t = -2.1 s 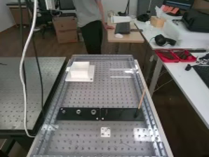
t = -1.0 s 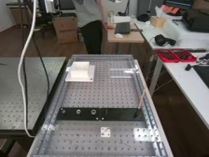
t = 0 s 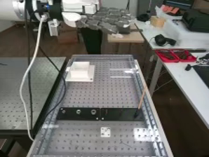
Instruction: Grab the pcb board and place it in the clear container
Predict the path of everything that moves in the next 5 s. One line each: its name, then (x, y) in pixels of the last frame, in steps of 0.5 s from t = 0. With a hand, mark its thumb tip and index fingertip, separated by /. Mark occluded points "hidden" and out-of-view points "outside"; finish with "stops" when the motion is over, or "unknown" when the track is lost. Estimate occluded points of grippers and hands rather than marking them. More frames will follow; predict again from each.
five-fingered robot hand: (123, 25)/(132, 16) (121, 29)/(130, 25) (119, 33)/(129, 34) (115, 48)/(127, 54) (109, 77)/(121, 82) (107, 92)/(114, 94) (108, 99)/(116, 100) (109, 102)/(116, 102) (108, 104)/(115, 104) (107, 107)/(113, 107) (106, 110)/(112, 109)
human hand in black glove on the left: outside outside outside outside (103, 11)/(107, 12) (105, 17)/(108, 18) (105, 20)/(108, 21) (106, 22)/(109, 23) (106, 24)/(108, 24) (106, 26)/(108, 26) (106, 27)/(108, 27)

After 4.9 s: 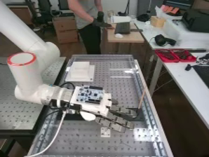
five-fingered robot hand: (106, 109)/(112, 109) (106, 111)/(111, 110) (105, 111)/(110, 110) (105, 112)/(109, 111) (106, 112)/(109, 111) (106, 108)/(110, 107) (107, 101)/(110, 101) (108, 82)/(112, 81) (116, 55)/(120, 54) (124, 63)/(127, 62) (125, 67)/(131, 66)
human hand in black glove on the left: (106, 27)/(108, 27) (106, 27)/(108, 27) (106, 27)/(108, 27) (106, 27)/(108, 28) (106, 28)/(108, 28) (106, 24)/(108, 24) (106, 17)/(108, 16) (106, 10)/(108, 10) (108, 11)/(110, 10) (110, 16)/(112, 16) (110, 15)/(113, 15)

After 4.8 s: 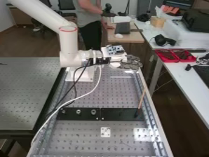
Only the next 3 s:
five-fingered robot hand: (126, 67)/(129, 67) (125, 67)/(134, 65) (122, 56)/(134, 57) (120, 46)/(133, 49) (118, 36)/(133, 41) stops
bare human hand on the right: (107, 30)/(114, 28) (108, 28)/(114, 27) (109, 27)/(115, 26) (110, 26)/(116, 25) (111, 25)/(117, 23) (109, 27)/(115, 26) (107, 29)/(113, 28)

